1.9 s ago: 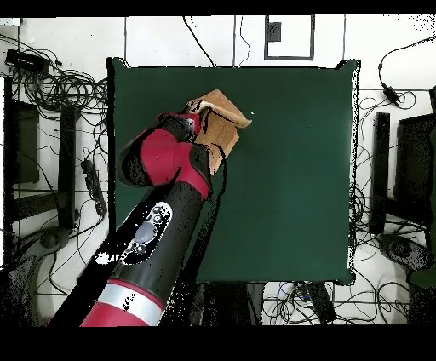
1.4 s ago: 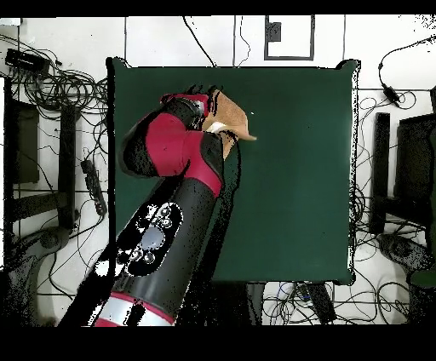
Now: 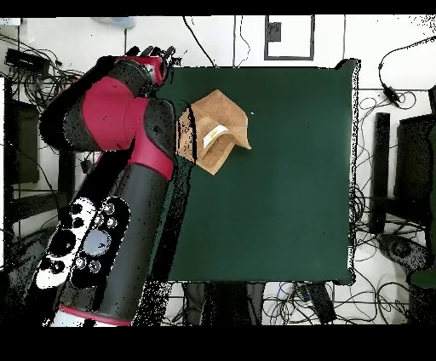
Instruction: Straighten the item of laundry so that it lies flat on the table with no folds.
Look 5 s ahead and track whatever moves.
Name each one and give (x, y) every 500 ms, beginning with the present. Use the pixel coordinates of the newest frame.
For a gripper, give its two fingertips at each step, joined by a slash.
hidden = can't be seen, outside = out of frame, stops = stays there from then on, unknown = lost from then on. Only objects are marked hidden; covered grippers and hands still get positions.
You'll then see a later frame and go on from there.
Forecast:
robot gripper: (149, 48)/(172, 48) (165, 47)/(189, 51) (178, 52)/(201, 57) (186, 60)/(209, 65) (190, 72)/(213, 75) (193, 83)/(216, 86) (196, 87)/(219, 90) (202, 90)/(225, 93) (214, 89)/(237, 91) (225, 92)/(248, 95) (221, 102)/(242, 105)

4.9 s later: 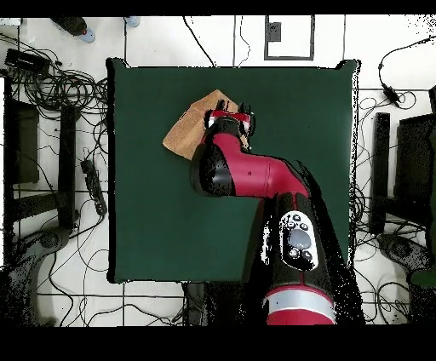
robot gripper: (222, 101)/(243, 104) (207, 107)/(227, 110) (194, 109)/(214, 112) (190, 109)/(210, 112) (188, 109)/(208, 112) (187, 109)/(208, 113) (190, 115)/(212, 118) (195, 122)/(217, 126) (206, 127)/(226, 130) (218, 132)/(237, 136) (219, 136)/(237, 139)

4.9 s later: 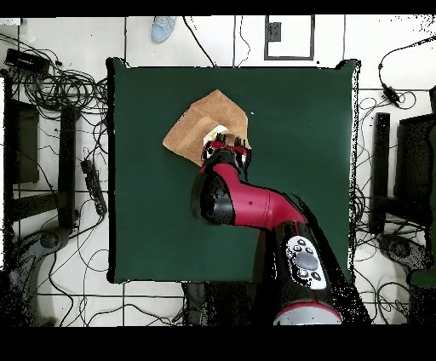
robot gripper: (219, 135)/(237, 138) (219, 137)/(237, 141) (216, 142)/(234, 146) (213, 148)/(230, 151) (213, 140)/(232, 144) (202, 116)/(223, 119) (196, 100)/(218, 103) (196, 93)/(219, 95) (194, 82)/(217, 84) (200, 76)/(219, 77) (208, 74)/(218, 75)

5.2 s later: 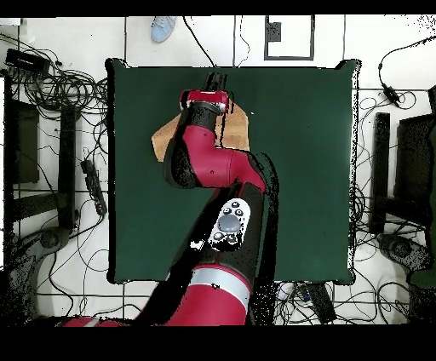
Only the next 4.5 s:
robot gripper: (211, 74)/(218, 74) (214, 80)/(220, 81) (220, 103)/(225, 104) (214, 134)/(219, 135) (206, 143)/(211, 145) (200, 136)/(205, 138) (191, 129)/(197, 130) (183, 128)/(188, 130) (180, 133)/(185, 135) (181, 137)/(187, 138)

